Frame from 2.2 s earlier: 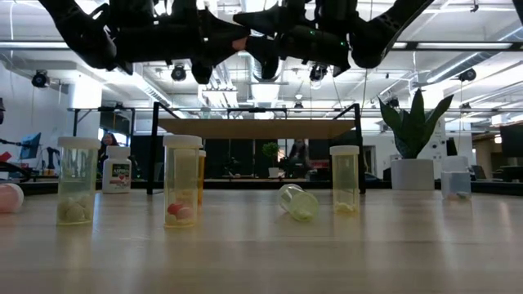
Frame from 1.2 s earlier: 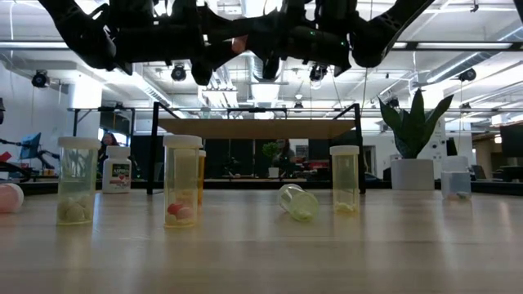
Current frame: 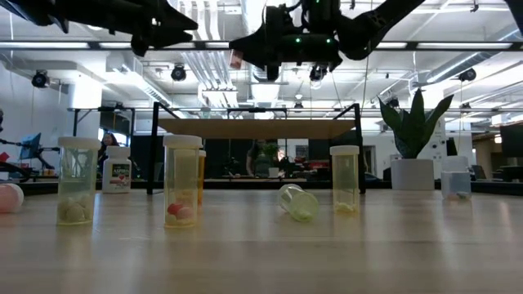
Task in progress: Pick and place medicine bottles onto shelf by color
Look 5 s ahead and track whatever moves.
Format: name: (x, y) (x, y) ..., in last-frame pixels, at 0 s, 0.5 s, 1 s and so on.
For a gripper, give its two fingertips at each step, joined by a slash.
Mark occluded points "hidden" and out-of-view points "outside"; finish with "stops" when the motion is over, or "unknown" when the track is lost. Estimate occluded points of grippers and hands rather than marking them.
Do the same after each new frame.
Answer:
small pink pill bottle: (236, 58) (223, 86) (224, 102) (225, 110) (226, 115) stops
robot's left gripper: (190, 36)/(194, 27) (174, 38)/(179, 29) (170, 41)/(175, 32) (172, 44)/(177, 35) (172, 44)/(177, 35) (174, 47)/(179, 38) (174, 47)/(179, 38) (174, 47)/(179, 37) (174, 45)/(179, 35) (174, 45)/(180, 35) (178, 40)/(181, 28)
robot's right gripper: (233, 46)/(235, 52) (219, 78)/(221, 82) (222, 90)/(225, 93) (223, 101)/(226, 103) (223, 110)/(226, 112) (223, 115)/(225, 117) (222, 115)/(227, 119) (221, 112)/(229, 118) (224, 102)/(232, 109) (234, 75)/(242, 83) (264, 30)/(266, 43)

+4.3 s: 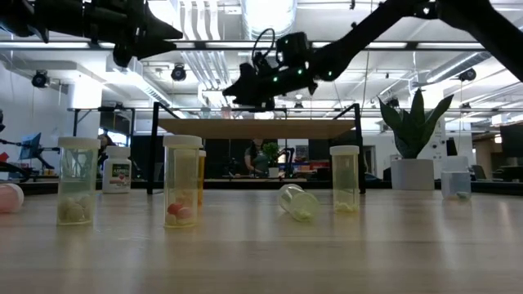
amber pill bottle: (194, 178) (194, 178) (194, 178) (194, 178) (194, 178) (194, 178) (194, 178) (194, 178) (195, 144) (195, 85) (196, 85)
robot's left gripper: (174, 45)/(179, 36) (177, 42)/(180, 31) (182, 32)/(183, 18) (191, 63)/(191, 48) (187, 119)/(184, 107) (192, 144)/(186, 140) (191, 165)/(182, 164) (190, 164)/(183, 162) (194, 135)/(187, 130) (192, 81)/(190, 75) (200, 69)/(199, 66)
robot's right gripper: (227, 91)/(236, 98) (249, 51)/(254, 60) (296, 0)/(294, 18) outside outside/(332, 5) outside/(330, 8) outside/(326, 17) stops

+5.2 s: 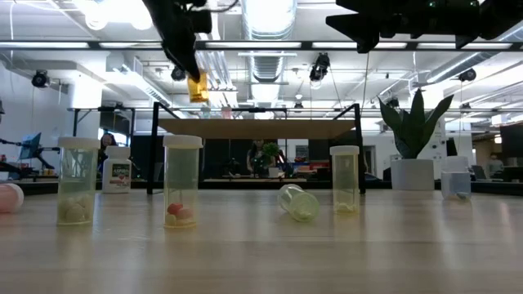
amber pill bottle: (197, 85) (199, 92) (201, 100) (203, 107) stops
robot's left gripper: (194, 82)/(193, 79) (194, 97)/(194, 95) (196, 106)/(196, 104) (200, 98)/(201, 95) (196, 98)/(197, 94) (190, 63)/(193, 59) (180, 36)/(184, 26) (177, 37)/(176, 19) (178, 41)/(176, 23) (180, 45)/(178, 28) (170, 23)/(162, 2)

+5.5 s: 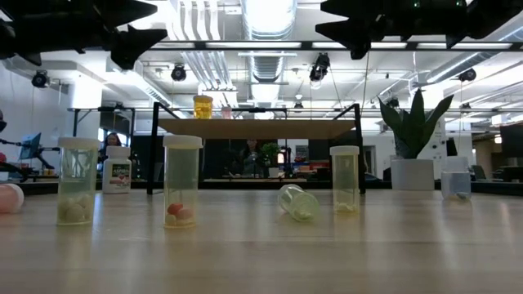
pale blue pill bottle: (456, 178) (456, 178) (456, 178) (456, 178) (456, 178) (456, 178) (456, 178) (457, 178) (457, 177) (440, 165) (403, 128)
robot's left gripper: (165, 32)/(156, 11) (165, 32)/(157, 12) (165, 33)/(157, 12) (164, 31)/(156, 10) (168, 37)/(160, 15) (168, 35)/(160, 13) (172, 38)/(164, 17) (174, 38)/(167, 16) stops
robot's right gripper: (321, 5)/(316, 25) outside/(316, 18) (325, 1)/(319, 22) (375, 23)/(370, 44) (443, 49)/(440, 67) (457, 130)/(460, 134) (453, 153)/(458, 156) (456, 162)/(461, 165) (458, 163)/(461, 166) (445, 158)/(448, 161) (400, 116)/(403, 122)

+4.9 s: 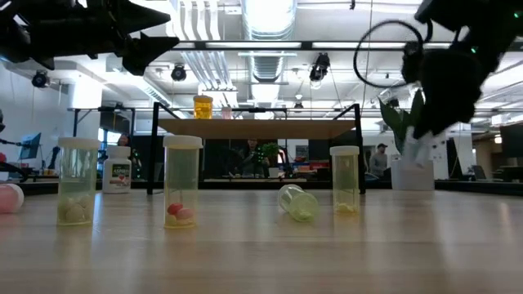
pale blue pill bottle: (417, 148) (349, 51) (298, 68) (304, 85) (310, 103) (315, 117) stops
robot's left gripper: (177, 39)/(170, 18) (176, 33)/(169, 11) (177, 36)/(169, 14) (176, 36)/(169, 14) (177, 39)/(169, 18) (177, 40)/(169, 17) (176, 39)/(168, 17) (176, 39)/(168, 17) (177, 39)/(168, 16) (178, 43)/(171, 21) (182, 49)/(175, 27)
robot's right gripper: (417, 133)/(420, 138) (351, 36)/(353, 46) (299, 58)/(303, 63) (312, 95)/(317, 98) (309, 111)/(315, 114) (311, 111)/(318, 114) (317, 85)/(325, 90) (345, 5)/(344, 22) outside/(457, 31) outside outside

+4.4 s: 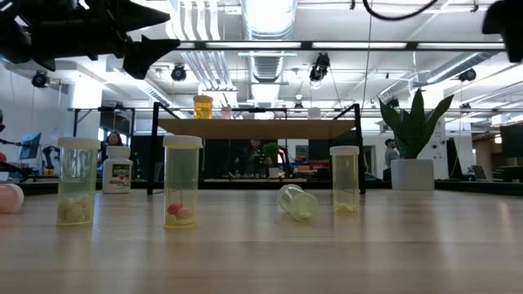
large green-labelled vitamin bottle: hidden hidden hidden hidden hidden hidden hidden (465, 78) (409, 66) (353, 60) (314, 54)
robot's left gripper: (177, 41)/(170, 18) (182, 49)/(175, 27) (182, 49)/(175, 27) (182, 48)/(175, 26) (182, 48)/(175, 26) (182, 48)/(175, 26) (182, 48)/(175, 25) (181, 43)/(174, 20) (172, 27)/(162, 2) (171, 28)/(161, 2) (170, 22)/outside
robot's right gripper: outside outside outside outside outside outside outside (505, 42)/(485, 73) (411, 30)/(403, 57) (367, 34)/(364, 57) (322, 30)/(323, 51)

